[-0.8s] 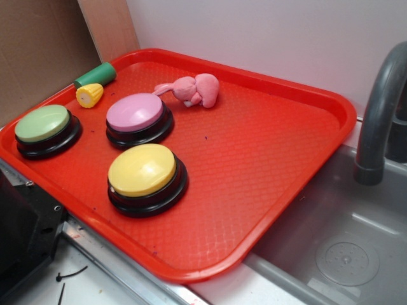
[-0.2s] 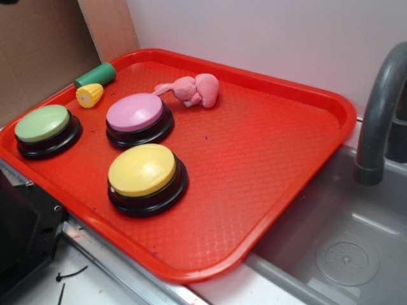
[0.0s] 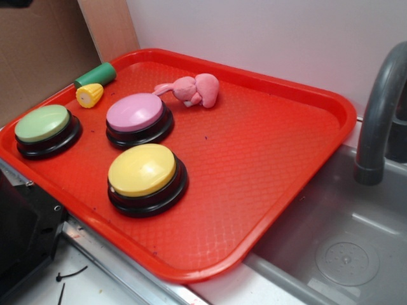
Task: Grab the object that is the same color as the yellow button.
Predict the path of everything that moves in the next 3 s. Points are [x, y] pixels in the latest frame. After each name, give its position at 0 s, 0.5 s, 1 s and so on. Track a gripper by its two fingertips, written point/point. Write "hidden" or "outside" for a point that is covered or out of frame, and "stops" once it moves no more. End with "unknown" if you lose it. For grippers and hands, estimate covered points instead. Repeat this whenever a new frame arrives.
yellow toy corn piece: [90, 95] [90, 95] [90, 95] [90, 95] [90, 95] [90, 94] [87, 62]
robot's right gripper: outside/[24, 3] outside/[42, 22] [31, 53]/[73, 45] [70, 88]/[108, 80] [81, 100]/[118, 92] [87, 104]/[115, 97] [86, 71]/[116, 64]

